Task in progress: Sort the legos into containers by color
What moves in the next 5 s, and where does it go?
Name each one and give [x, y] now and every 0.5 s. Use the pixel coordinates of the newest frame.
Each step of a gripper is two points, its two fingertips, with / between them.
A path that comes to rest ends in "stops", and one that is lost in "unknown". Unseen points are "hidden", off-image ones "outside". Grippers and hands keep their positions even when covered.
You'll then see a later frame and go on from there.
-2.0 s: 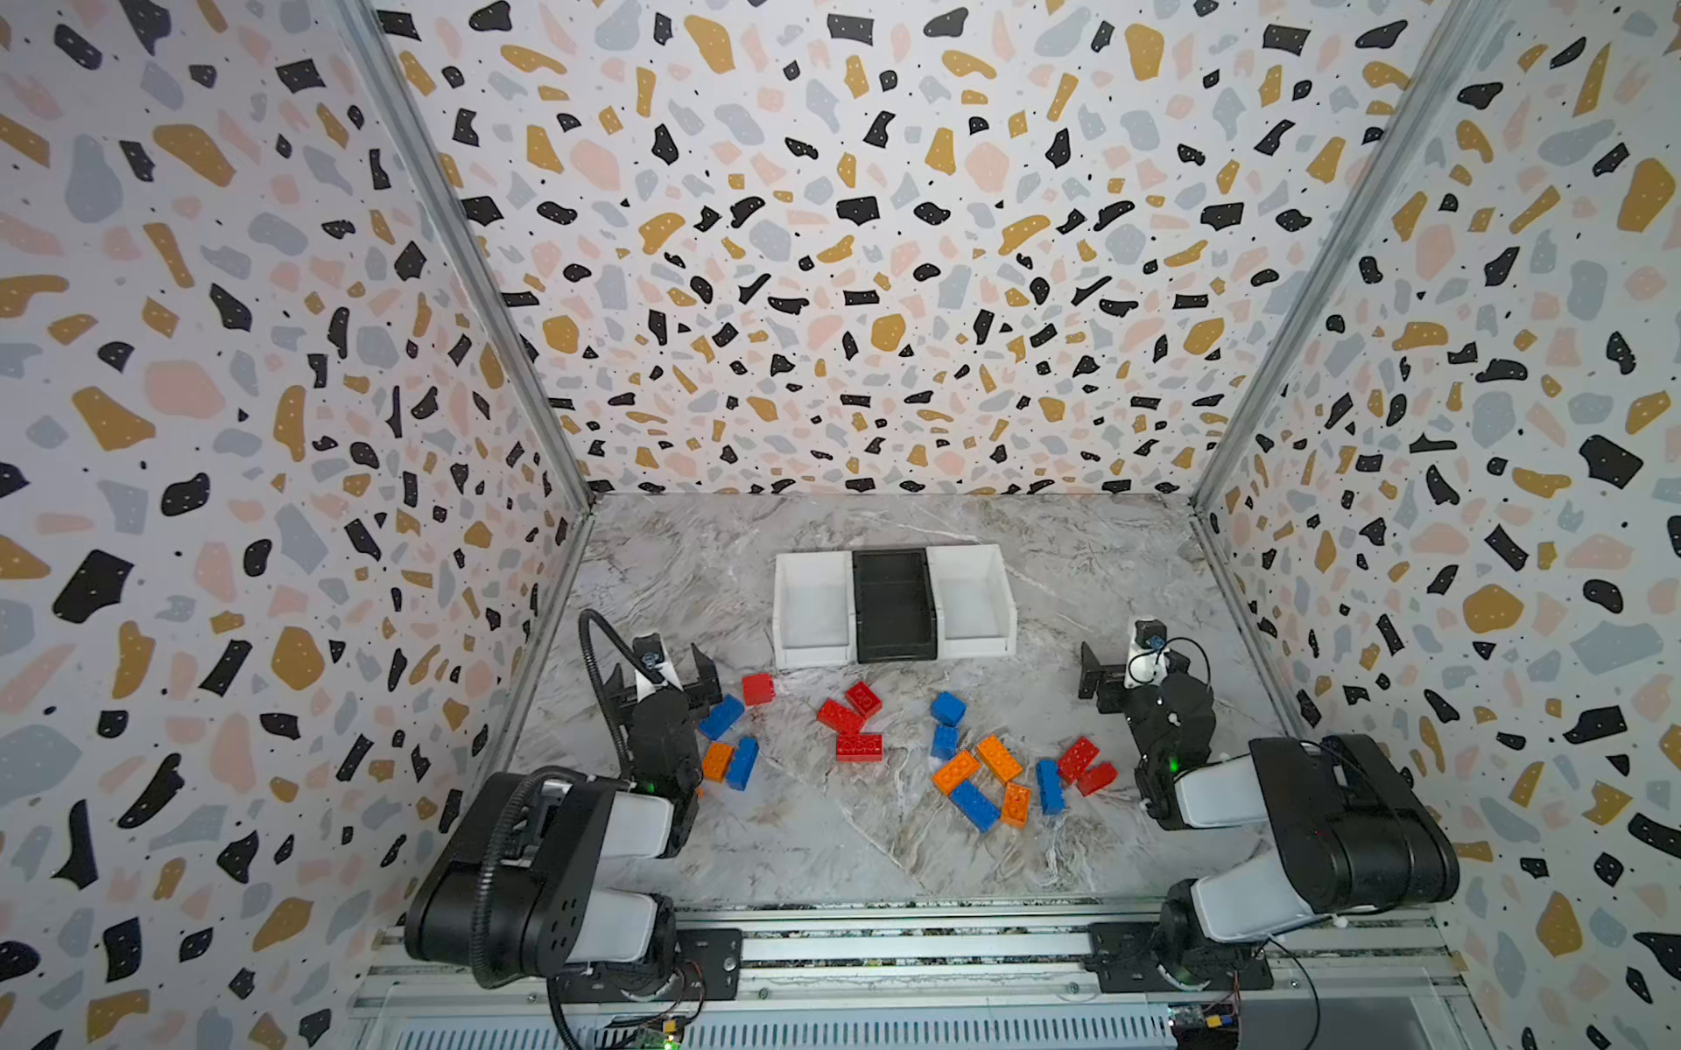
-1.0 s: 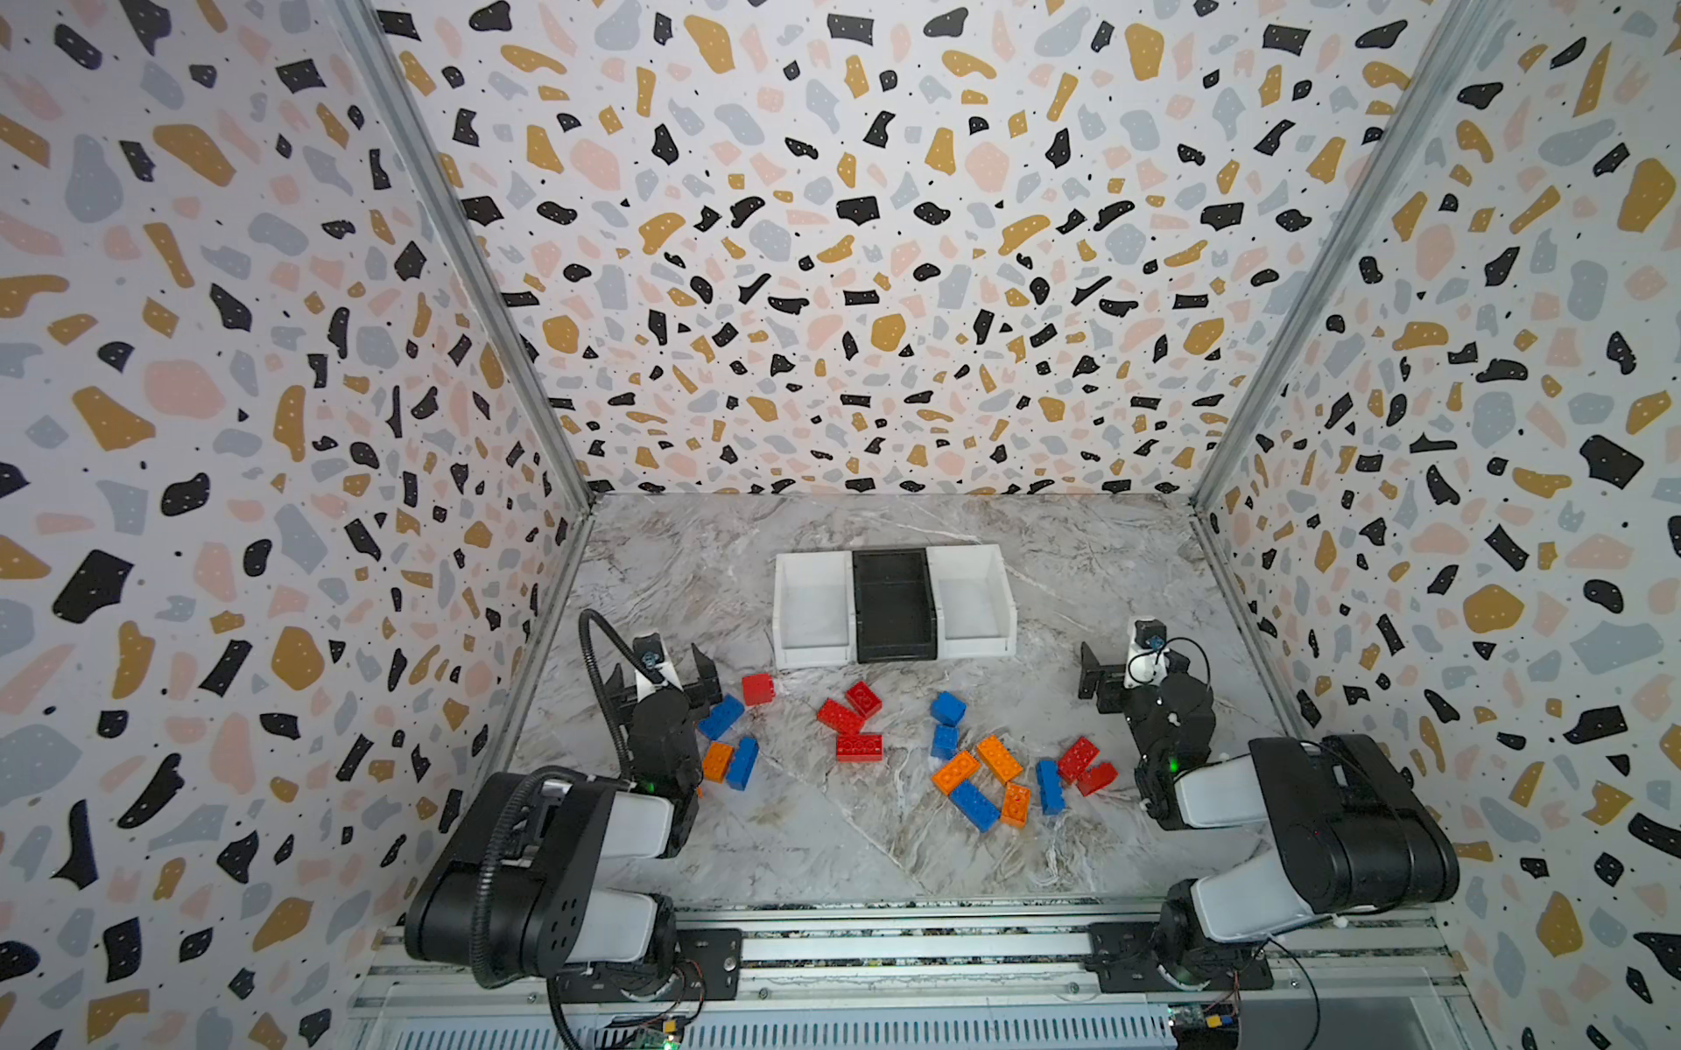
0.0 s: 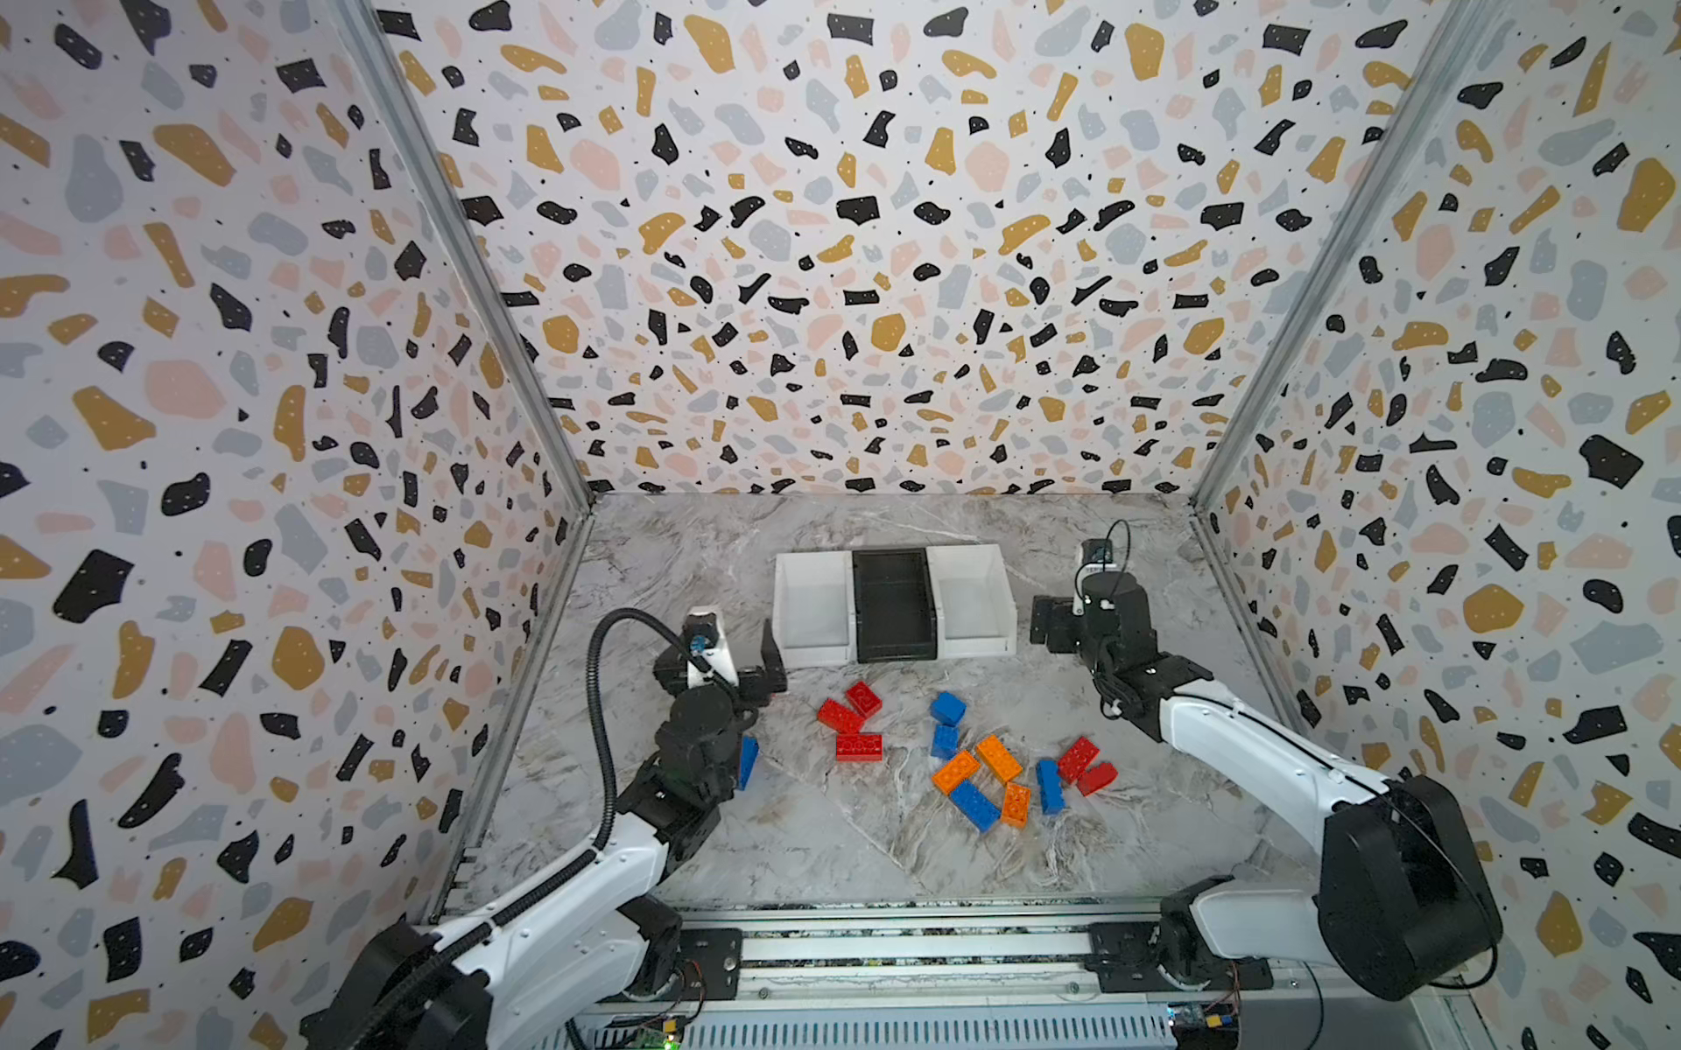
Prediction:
small blue brick: [948, 706] [948, 706] hidden hidden hidden [956, 612] [953, 593] stops
robot's left gripper: [690, 630]/[766, 624] [778, 705]/[852, 724] [775, 706]/[849, 724] [775, 703]/[850, 721] [789, 681]/[866, 700] [812, 669]/[889, 692] [811, 667]/[889, 688] [820, 690]/[893, 714] [791, 703]/[863, 719] stops
robot's right gripper: [1040, 597]/[1102, 600] [951, 680]/[992, 670] [924, 702]/[956, 689] [930, 703]/[949, 696] [930, 618]/[949, 611] [956, 584]/[978, 580] [952, 594]/[990, 588] [928, 726]/[973, 717] [918, 729]/[956, 728] [926, 732]/[945, 731] [935, 643]/[954, 643]

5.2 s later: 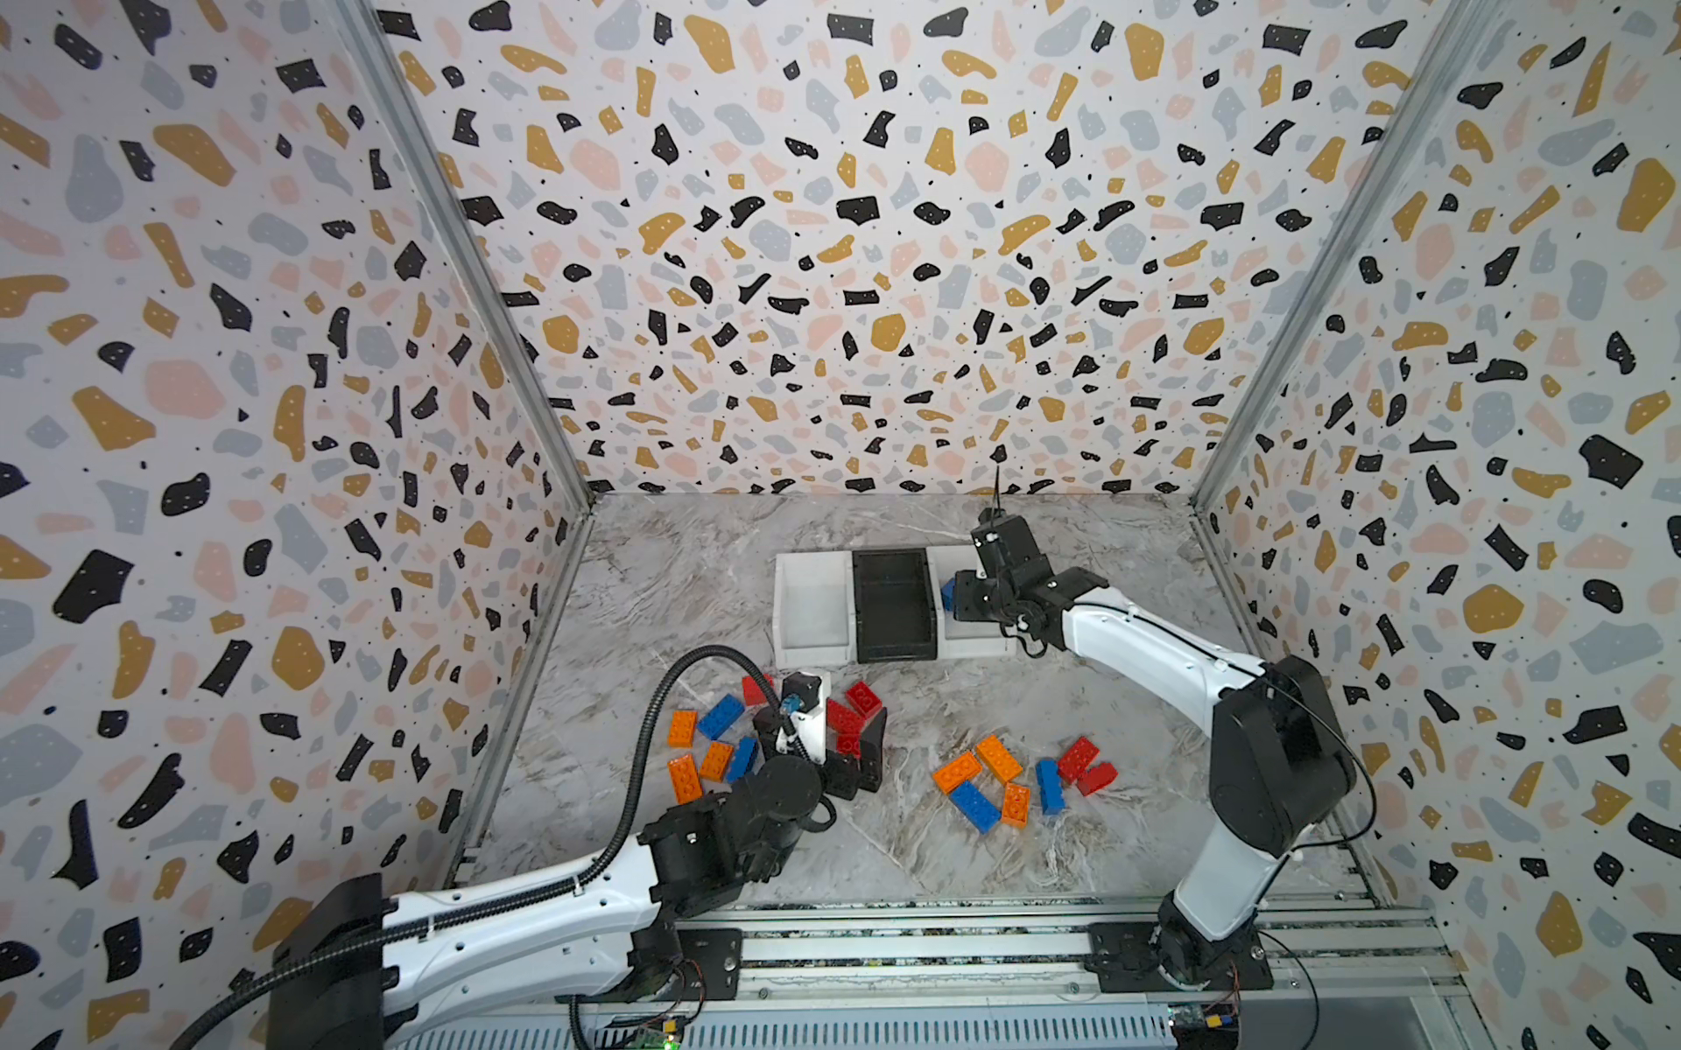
long blue brick: [1051, 785] [1051, 785] [1051, 785] [1051, 785] hidden [988, 630] stops
robot's left gripper: [811, 693]/[885, 712] [838, 690]/[910, 715] [872, 701]/[939, 733] [881, 697]/[948, 731] [871, 696]/[938, 728] [861, 692]/[930, 721] [836, 690]/[907, 712] [840, 695]/[911, 717] [794, 714]/[862, 725] [779, 720]/[847, 729] [775, 722]/[843, 731]
robot's right gripper: [955, 590]/[974, 591] [957, 582]/[991, 583] [1010, 728]/[1042, 730] [1030, 775]/[1059, 780] [1038, 785]/[1053, 787] [1001, 671]/[1015, 672] [973, 600]/[1000, 601] [964, 633]/[1001, 628] [954, 799]/[991, 783] [955, 817]/[990, 799] [959, 812]/[978, 803]

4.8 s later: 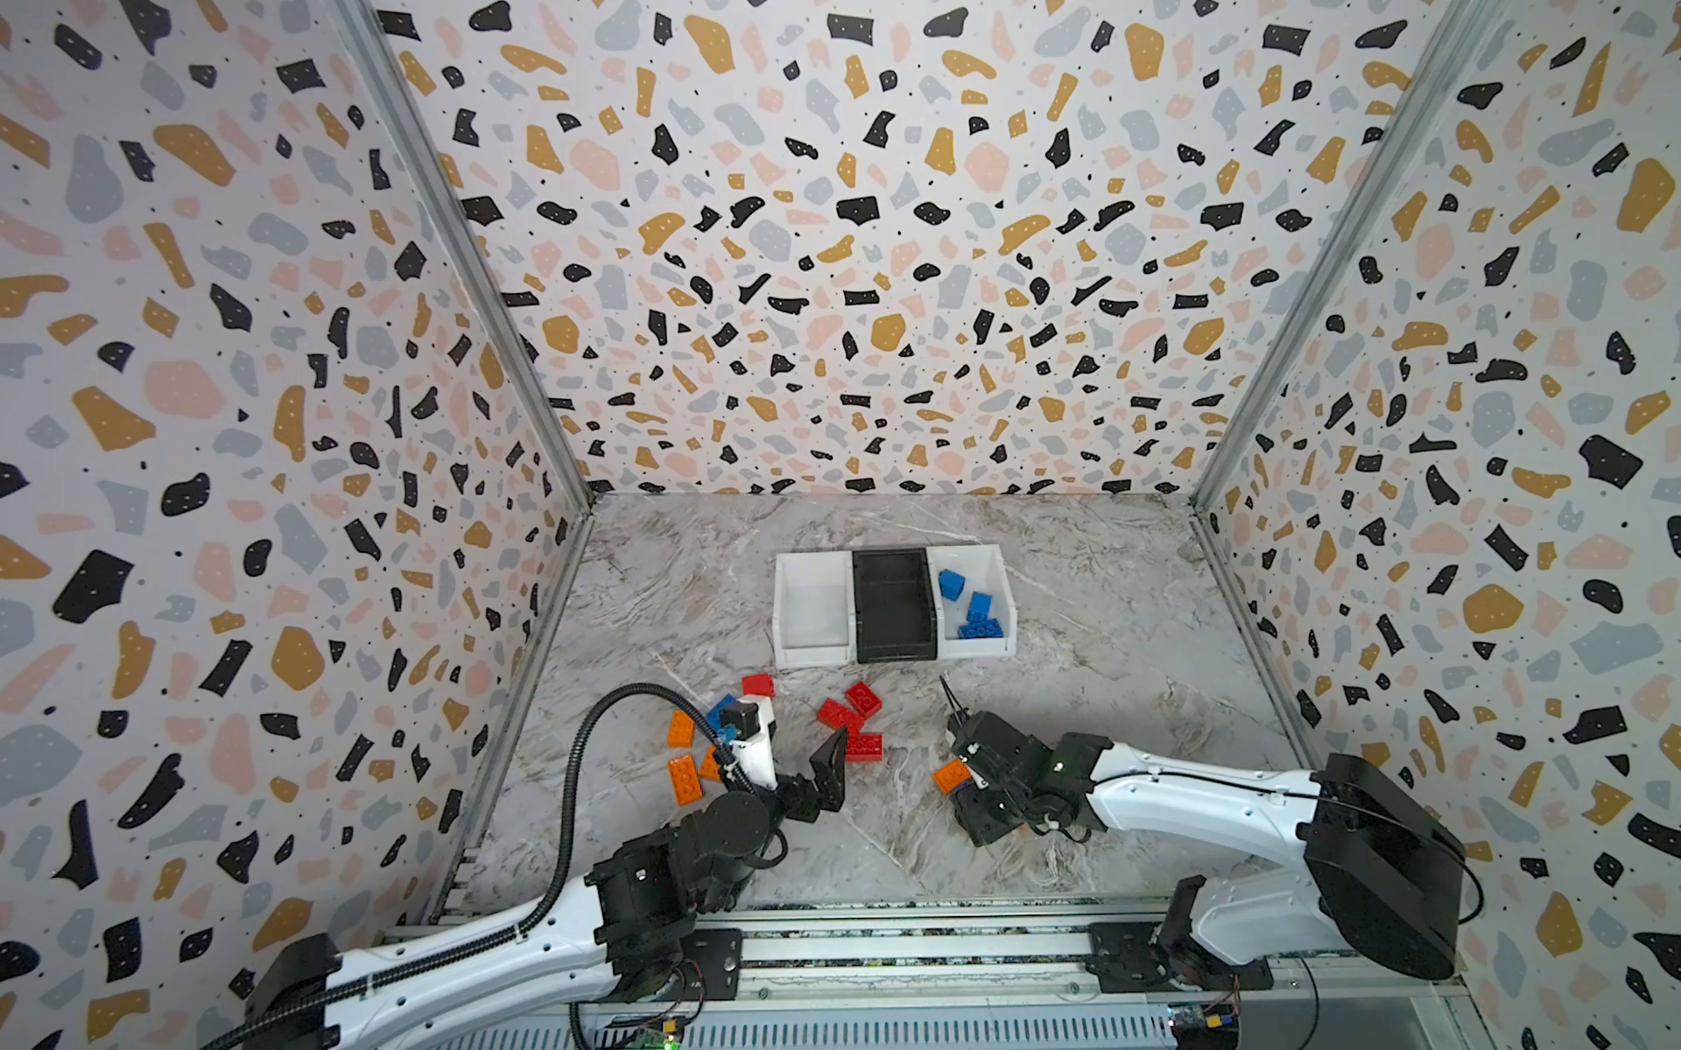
robot's left gripper: [776, 721]/[845, 730] [773, 723]/[842, 731] [766, 720]/[838, 727] [726, 720]/[799, 708] [728, 748]/[791, 736] [739, 752]/[787, 742] [736, 766]/[782, 758] [756, 758]/[778, 753] [837, 661]/[859, 659] [955, 589]/[977, 589] [973, 565]/[1010, 567]
robot's right gripper: [953, 816]/[986, 799] [947, 794]/[965, 785] [963, 621]/[982, 618] [945, 590]/[981, 587] [933, 618]/[975, 608] [950, 644]/[993, 634] [952, 654]/[994, 643] [969, 657]/[1014, 645] [991, 698]/[1044, 688] [1026, 700]/[1078, 696] [1031, 710]/[1086, 708]

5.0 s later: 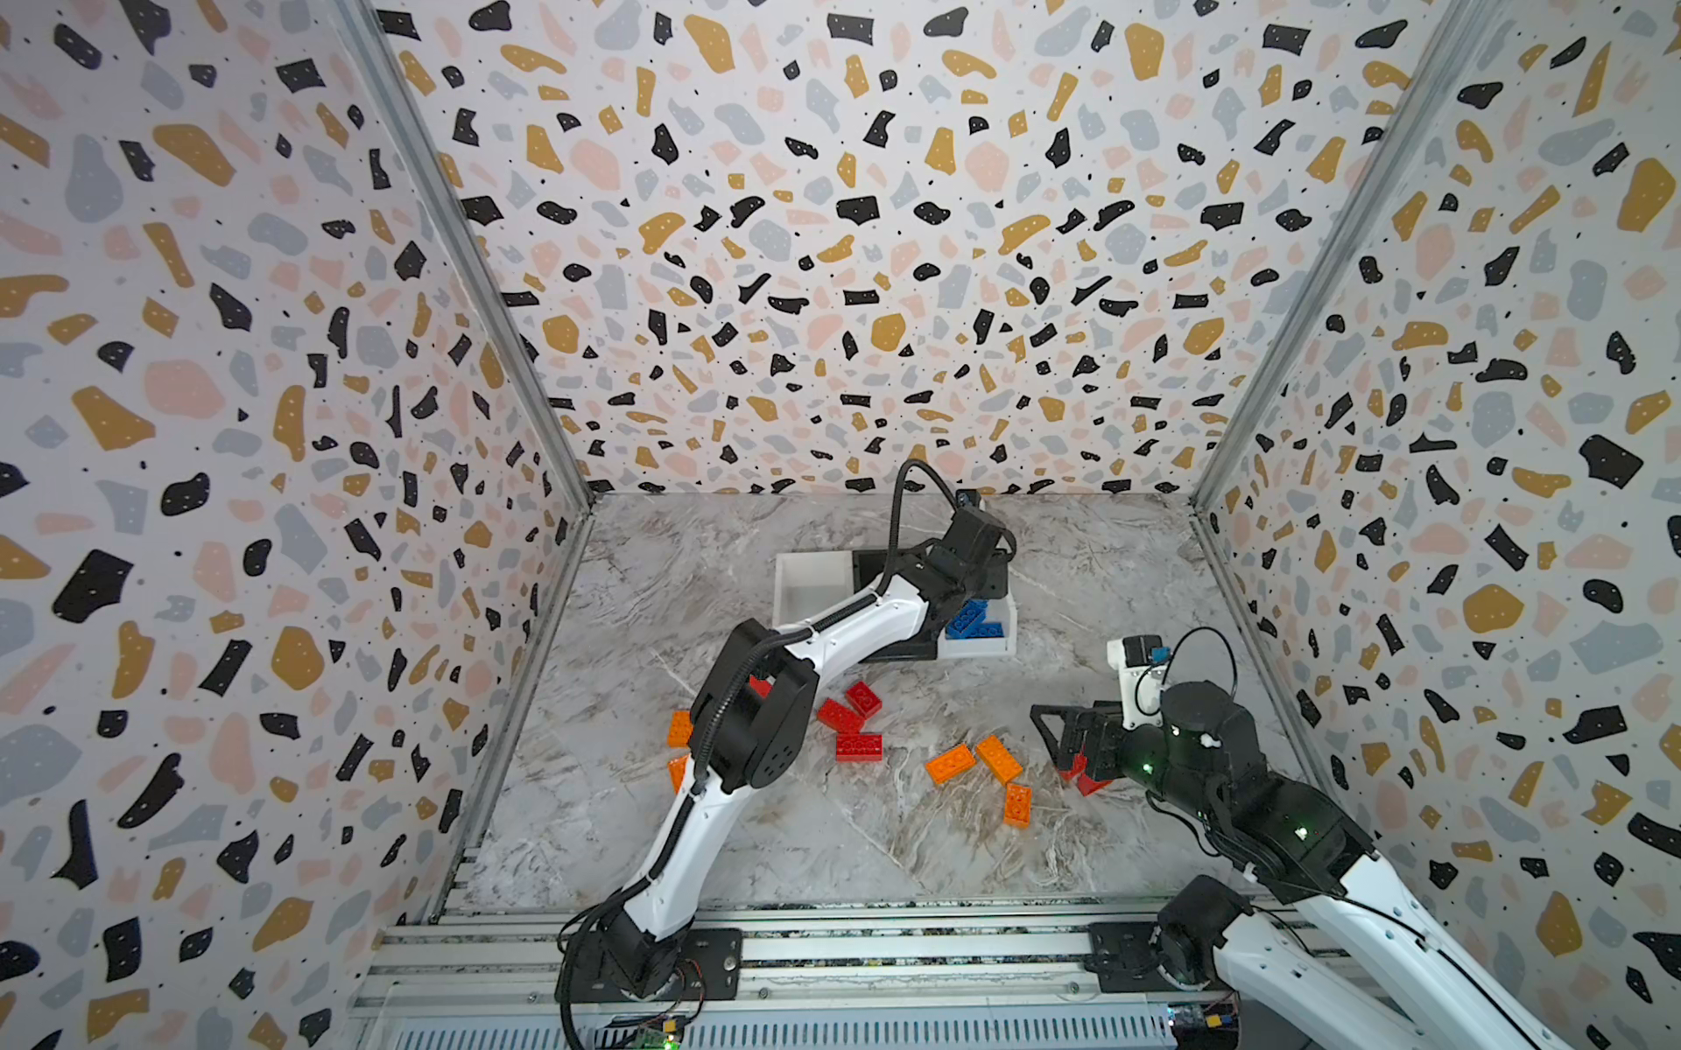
robot's left gripper: [973, 565]/[1010, 567] [800, 644]/[851, 642] [693, 728]/[750, 705] [685, 740]/[740, 712] [694, 724]/[747, 697] [702, 721]/[748, 699] [707, 710]/[752, 692] [702, 699]/[749, 681] [794, 635]/[842, 625] [929, 584]/[975, 583] [964, 565]/[1015, 563]
robot's right gripper: [1031, 710]/[1086, 708] [1007, 707]/[1059, 703] [958, 722]/[1008, 709] [973, 714]/[1022, 701] [972, 719]/[1023, 706] [971, 719]/[1023, 706] [968, 719]/[1020, 707] [969, 718]/[1021, 705] [989, 714]/[1039, 702] [1010, 720]/[1061, 712] [1022, 724]/[1077, 718]

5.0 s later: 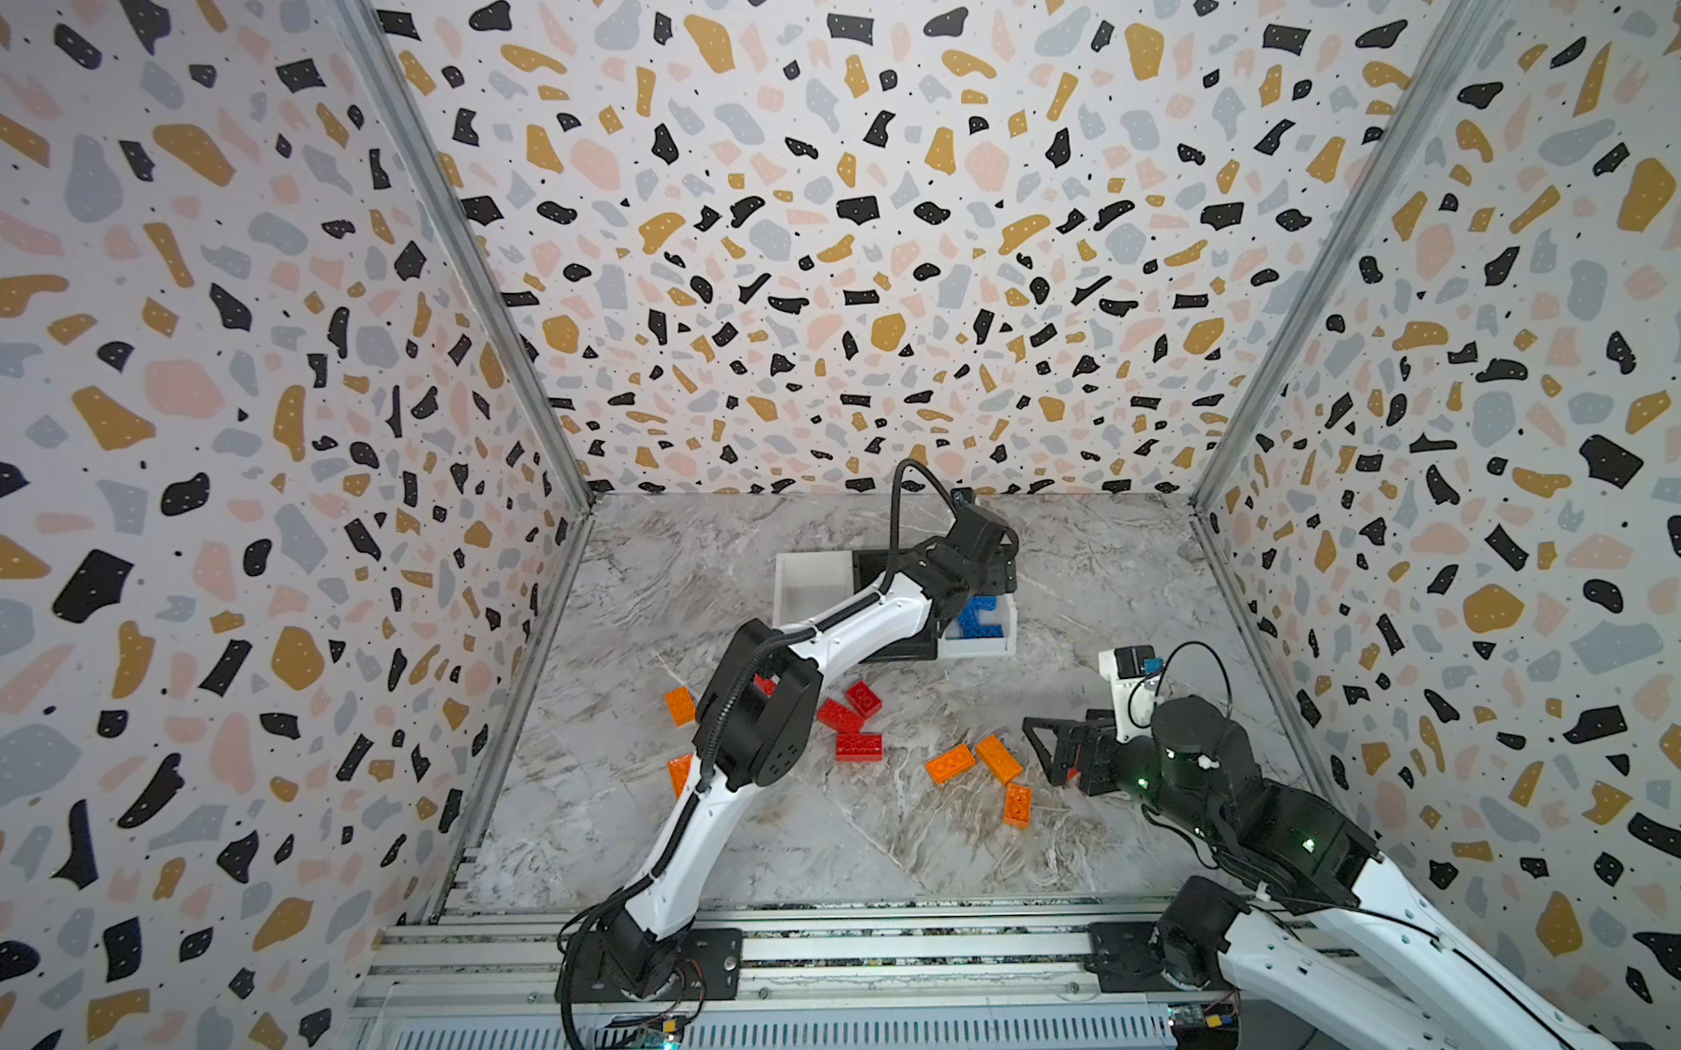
red brick: [862, 698] [862, 698] [862, 698] [862, 698] [862, 698] hidden hidden [893, 625] hidden [901, 604] [901, 604]
robot's left gripper: [963, 564]/[1015, 562] [896, 586]/[956, 585] [740, 702]/[811, 689] [717, 725]/[786, 705] [712, 729]/[780, 708] [709, 729]/[777, 707] [725, 726]/[795, 711] [741, 726]/[808, 712] [721, 743]/[787, 724] stops
robot's right gripper: [1023, 722]/[1078, 717] [1001, 719]/[1053, 715] [919, 737]/[954, 728] [862, 708]/[890, 699] [848, 702]/[875, 693] [857, 698]/[876, 691] [862, 666]/[881, 660] [868, 597]/[903, 590] [839, 668]/[874, 651] [820, 726]/[852, 704] [824, 721]/[841, 709]

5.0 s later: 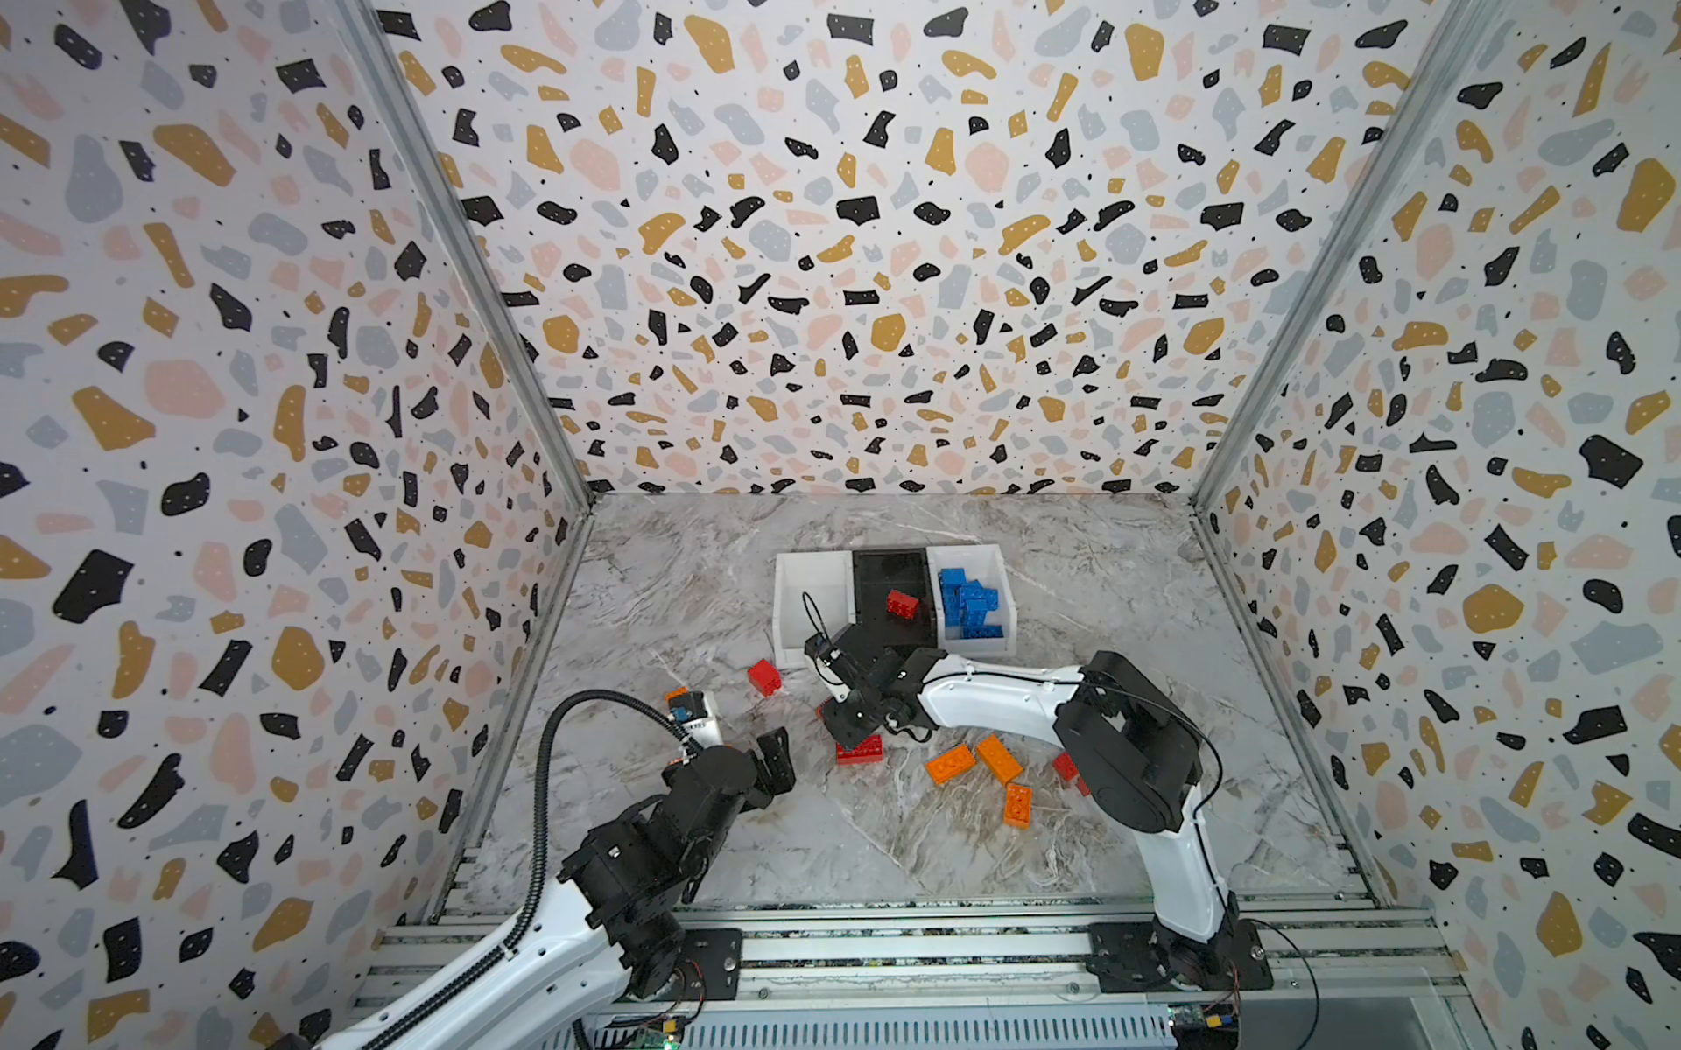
small red brick: [764, 677] [764, 677] [764, 677] [764, 677] hidden hidden hidden hidden hidden hidden [911, 625]
robot's left gripper: [718, 754]/[785, 734] [721, 748]/[789, 730] [725, 745]/[792, 725] [728, 721]/[793, 696] [737, 703]/[795, 684] [728, 693]/[775, 677] [729, 684]/[759, 674] [736, 671]/[758, 664] [842, 598]/[865, 595] [888, 574]/[916, 572] [830, 599]/[888, 595]
robot's right gripper: [824, 721]/[841, 709] [864, 624]/[882, 616] [873, 586]/[907, 576] [897, 637]/[943, 619] [932, 678]/[980, 658] [938, 685]/[985, 664] [936, 686]/[984, 666] [938, 683]/[985, 665] [956, 702]/[1002, 684] [975, 710]/[1022, 695] [951, 735]/[999, 715]

